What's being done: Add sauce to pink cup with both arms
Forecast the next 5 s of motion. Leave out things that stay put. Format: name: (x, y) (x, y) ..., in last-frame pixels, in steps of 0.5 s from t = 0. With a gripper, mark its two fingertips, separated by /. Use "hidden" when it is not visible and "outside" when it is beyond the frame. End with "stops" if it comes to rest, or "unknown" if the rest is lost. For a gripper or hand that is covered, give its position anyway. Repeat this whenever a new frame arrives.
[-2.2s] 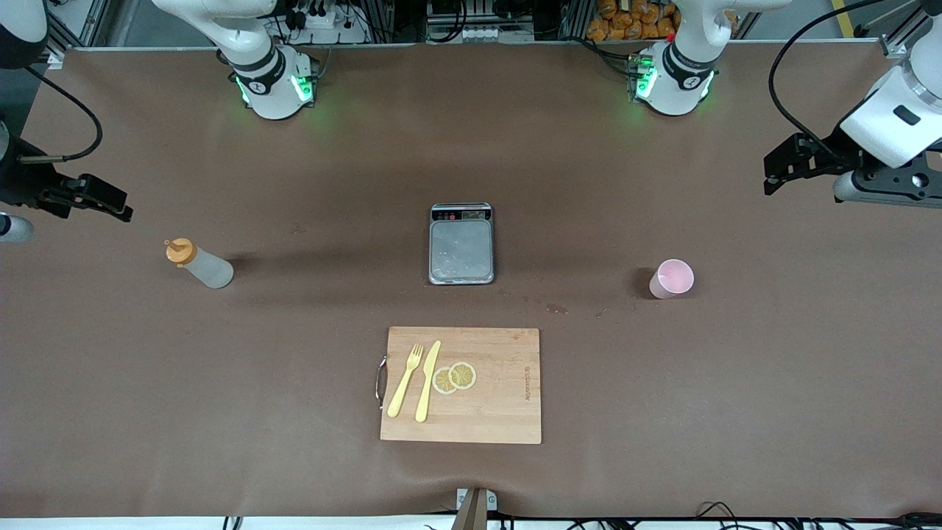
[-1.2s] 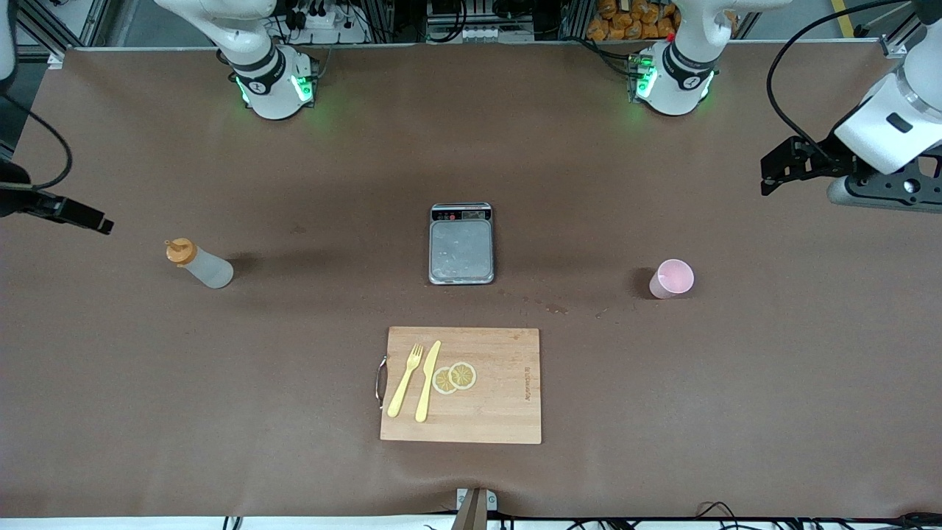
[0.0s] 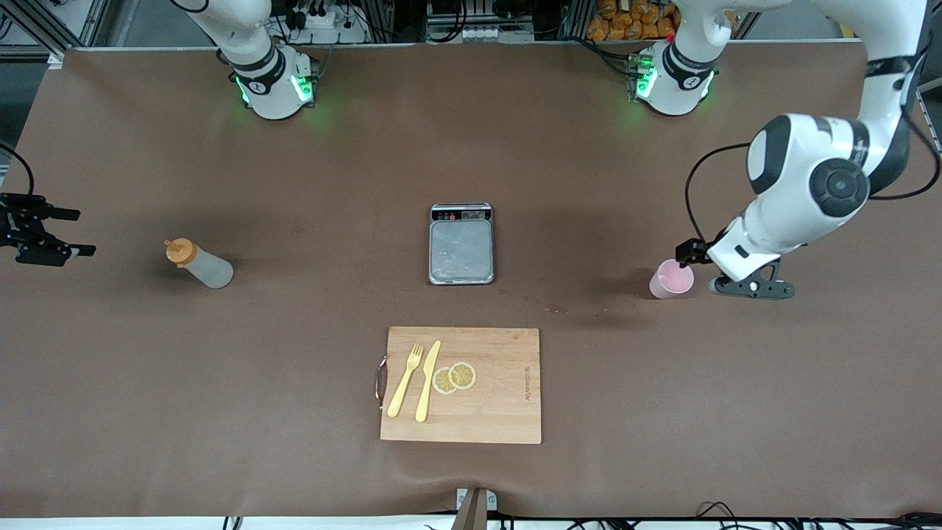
pink cup: (671, 278) (671, 278) (671, 278) (671, 278) (671, 278) (680, 286) (682, 286) (626, 272) (559, 256) (492, 240) hidden
sauce bottle with orange cap: (200, 265) (200, 265) (200, 265) (200, 265) (200, 265) (200, 265) (200, 265) (199, 268) (198, 272) (197, 275) (203, 292)
robot's left gripper: (684, 263)/(729, 267) (675, 274)/(716, 276) (677, 277)/(717, 278) (673, 277)/(703, 278) (683, 279)/(687, 279) (689, 288)/(691, 288) (698, 292)/(700, 292) (644, 275)/(646, 275) (601, 260)/(603, 260) (509, 240)/(511, 240) (469, 241)/(471, 241)
robot's right gripper: (78, 216)/(94, 249) (114, 232)/(115, 267) (141, 241)/(136, 276) (159, 243)/(156, 278) (174, 246)/(171, 282) (189, 249)/(189, 285) (204, 248)/(206, 284) (214, 254)/(215, 273) (211, 255)/(212, 272) (210, 264)/(212, 281) (214, 281)/(218, 300)

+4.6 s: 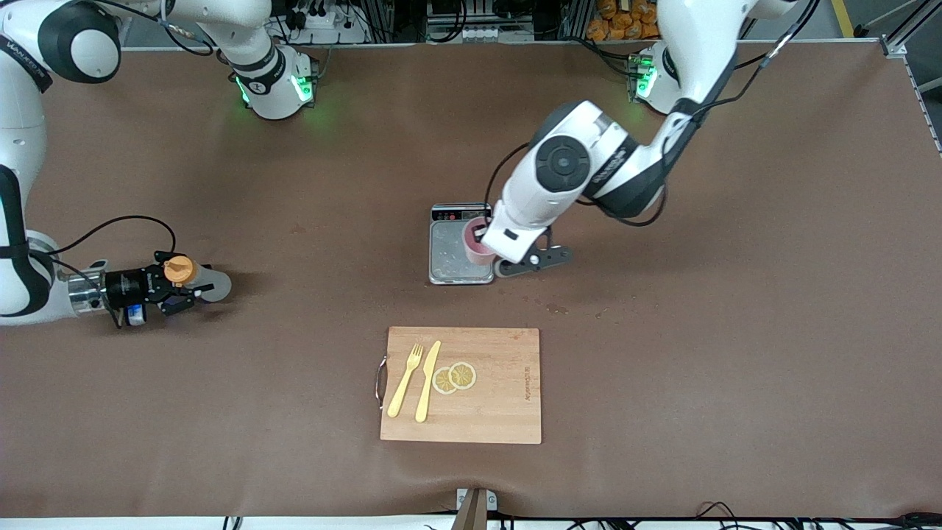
pink cup: (480, 240) hidden hidden hidden (456, 243) stops
sauce bottle with orange cap: (197, 278) (204, 295) (215, 299) (244, 299) (281, 296) (315, 286) (347, 273) (372, 254) (387, 243) hidden (374, 238)
robot's left gripper: (496, 241)/(498, 240) (468, 241)/(470, 240) (469, 244)/(471, 243) (455, 247)/(478, 242) (453, 257)/(496, 251) (512, 259)/(559, 257) (623, 260)/(675, 264) (695, 254)/(750, 258) (727, 221)/(787, 226) (773, 205)/(834, 210) (777, 172)/(842, 183)
robot's right gripper: (211, 267)/(213, 284) (216, 283)/(220, 302) (227, 287)/(231, 304) (260, 283)/(264, 301) (291, 280)/(295, 298) (318, 275)/(321, 292) (350, 262)/(352, 278) (366, 250)/(367, 267) (378, 229)/(380, 245) (367, 229)/(368, 245) (359, 226)/(359, 241)

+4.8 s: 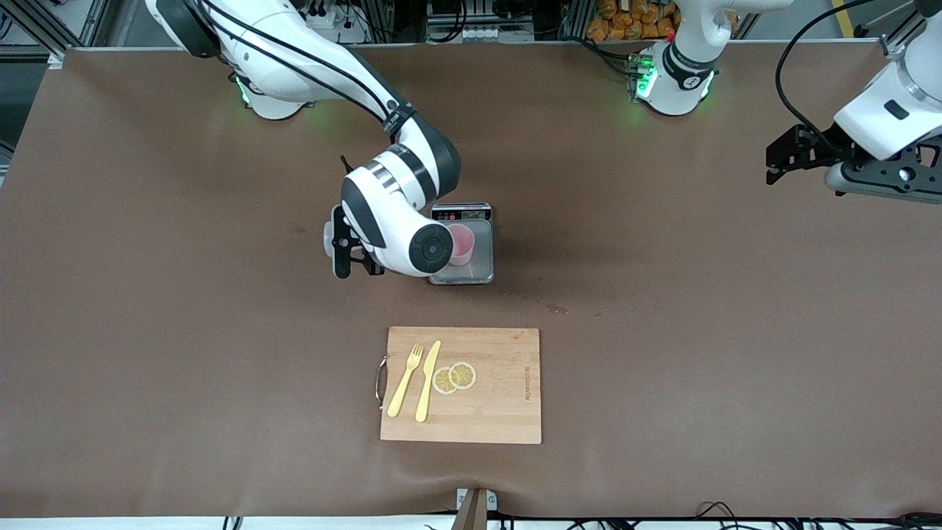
sauce bottle with orange cap: (374, 239) (374, 238) (374, 237) (371, 238) (345, 252) (320, 260) (253, 262) (189, 264) (169, 265) (173, 266) (185, 268)
robot's left gripper: (771, 180)/(834, 190) (784, 162)/(850, 172) (789, 164)/(855, 171) (778, 168)/(842, 176) (780, 166)/(845, 174) (772, 165)/(837, 173) (780, 167)/(845, 173) stops
robot's right gripper: (361, 227)/(361, 243) (360, 224)/(361, 240) (360, 224)/(361, 240) (358, 227)/(358, 243) (333, 240)/(333, 257) (319, 244)/(321, 261) (252, 249)/(258, 266) (201, 250)/(208, 267) (182, 253)/(187, 268) (185, 254)/(188, 267) (198, 257)/(201, 270)

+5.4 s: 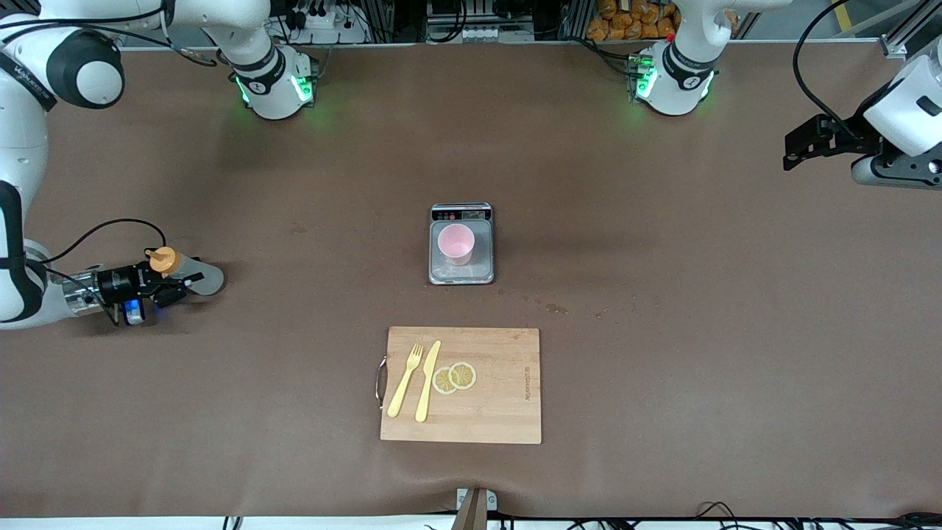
robot's right gripper: (199, 260)/(203, 274) (185, 255)/(191, 290) (142, 262)/(148, 298) (119, 263)/(135, 297) (143, 263)/(177, 289) (113, 273)/(160, 280) (119, 250)/(169, 254) (122, 250)/(173, 252) (102, 254)/(158, 248) (88, 256)/(147, 249) (82, 250)/(142, 244)

